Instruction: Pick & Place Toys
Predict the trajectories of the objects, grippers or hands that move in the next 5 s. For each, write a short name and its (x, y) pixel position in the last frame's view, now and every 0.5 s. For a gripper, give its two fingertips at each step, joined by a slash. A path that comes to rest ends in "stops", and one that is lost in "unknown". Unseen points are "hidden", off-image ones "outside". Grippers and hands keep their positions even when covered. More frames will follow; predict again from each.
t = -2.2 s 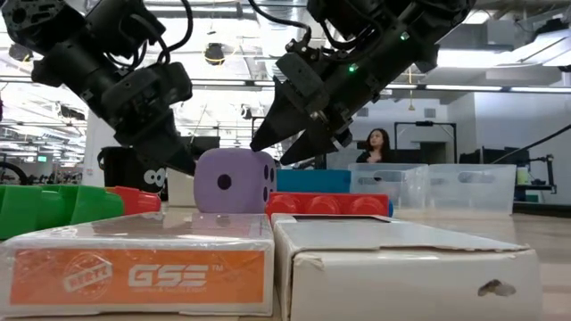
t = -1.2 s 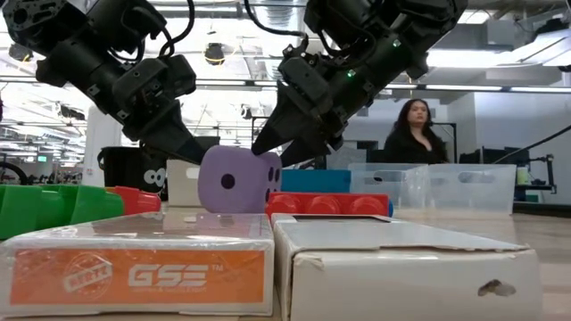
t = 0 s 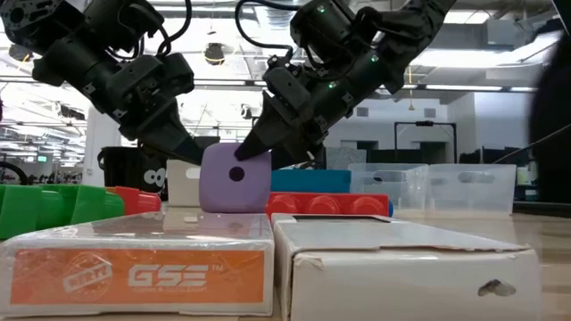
purple foam die: (236, 178) (231, 176) (266, 132) (297, 114) (301, 143) (306, 165) (311, 178) stops
robot's left gripper: (209, 160)/(209, 160) (193, 112)/(193, 110) (186, 92)/(186, 91) (201, 120)/(201, 119) (202, 118)/(202, 117) (203, 119)/(203, 118) (203, 118)/(204, 117) (227, 62)/(227, 60) outside outside outside
robot's right gripper: (236, 162)/(253, 176) (234, 160)/(252, 176) (261, 87)/(275, 104) (302, 96)/(318, 101) (298, 141)/(314, 145) (293, 138)/(314, 144) (294, 105)/(314, 111) (344, 45)/(364, 58) outside/(453, 33) outside outside

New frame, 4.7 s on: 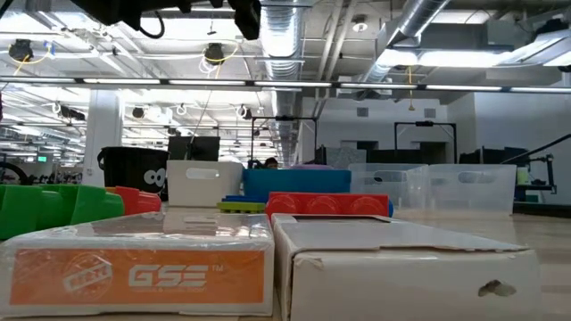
teal foam die: hidden hidden hidden (555, 189) (480, 187) (451, 186) stops
robot's right gripper: outside outside outside outside (435, 143)/(452, 150) (395, 104)/(407, 122) (467, 26)/(464, 47) (513, 92)/(504, 105) (551, 134)/(522, 150) (550, 137)/(519, 146) (532, 115)/(509, 129)

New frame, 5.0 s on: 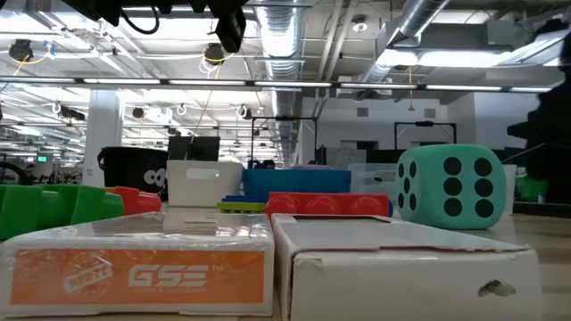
robot's left gripper: outside outside outside outside outside outside outside outside outside (279, 30)/(279, 28) (279, 31)/(279, 29)
robot's right gripper: (532, 115)/(509, 129) (526, 104)/(504, 125) (518, 46)/(502, 63) outside/(422, 22) (458, 48)/(422, 79) (500, 99)/(465, 130) (491, 120)/(462, 140) (486, 149)/(459, 159) (491, 154)/(461, 162) (485, 158)/(455, 171) (481, 157)/(447, 172)

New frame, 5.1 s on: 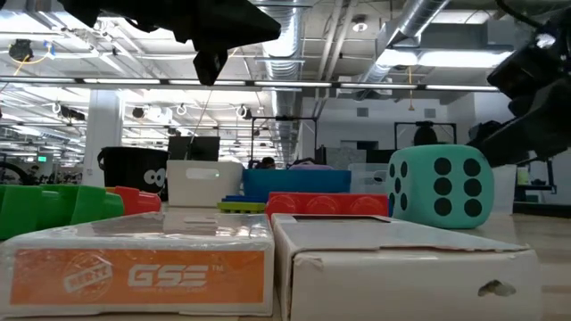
teal foam die: (440, 186) (409, 185) (380, 156) (352, 109) (319, 111) (286, 114) (282, 133) (285, 157) (296, 171) (301, 177) (301, 177)
long red toy block: (327, 208) (327, 208) (320, 208) (310, 208) stops
robot's left gripper: (279, 31)/(279, 29) (279, 32)/(279, 30) (278, 37)/(278, 35) (277, 39)/(277, 37) (270, 12)/(270, 10) outside outside outside stops
robot's right gripper: (479, 149)/(443, 165) (449, 166)/(421, 174) (395, 173)/(377, 177) (372, 86)/(365, 105) (349, 64)/(356, 77) (295, 92)/(306, 102) (272, 141)/(285, 142) (283, 145)/(297, 146) (290, 152)/(308, 152) (285, 130)/(301, 127) (324, 107)/(350, 109)

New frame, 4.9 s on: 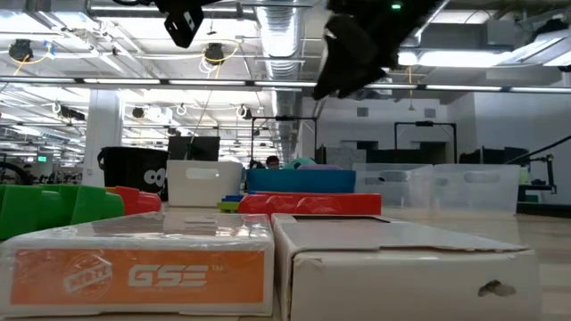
robot's left gripper: outside (245, 6)/(245, 4) (265, 115)/(263, 112) (267, 139)/(264, 131) (271, 170)/(269, 167) (267, 200)/(265, 204) (273, 195)/(272, 195) (271, 197)/(270, 197) (273, 109)/(277, 107) (210, 97)/(217, 98) (194, 134)/(203, 136)
robot's right gripper: (314, 98)/(337, 98) (358, 180)/(382, 169) (343, 167)/(364, 158) (344, 168)/(364, 157) (339, 167)/(360, 156) (338, 166)/(359, 155) (335, 163)/(357, 154) (335, 162)/(357, 154) (330, 152)/(353, 148) (325, 137)/(349, 141) (325, 138)/(349, 141)

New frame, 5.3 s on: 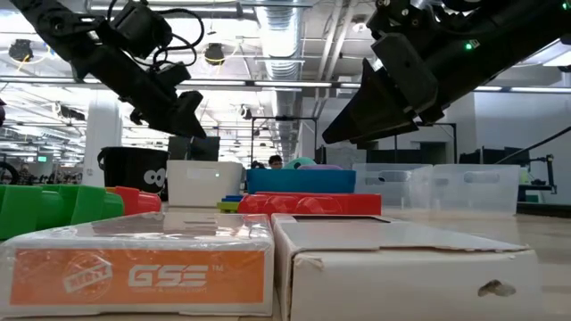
small red toy block: (133, 203) (133, 203) (133, 203) (133, 203) (133, 203) (142, 202) (175, 187) (216, 151) (223, 135) hidden hidden
robot's left gripper: (193, 136)/(205, 136) (212, 131)/(210, 115) (177, 116)/(152, 105) (165, 136)/(128, 137) (155, 192)/(106, 206) (159, 200)/(128, 206) (186, 171)/(184, 172) (224, 143)/(224, 144) (222, 124)/(223, 125) (226, 128)/(231, 132) (220, 122)/(232, 130)

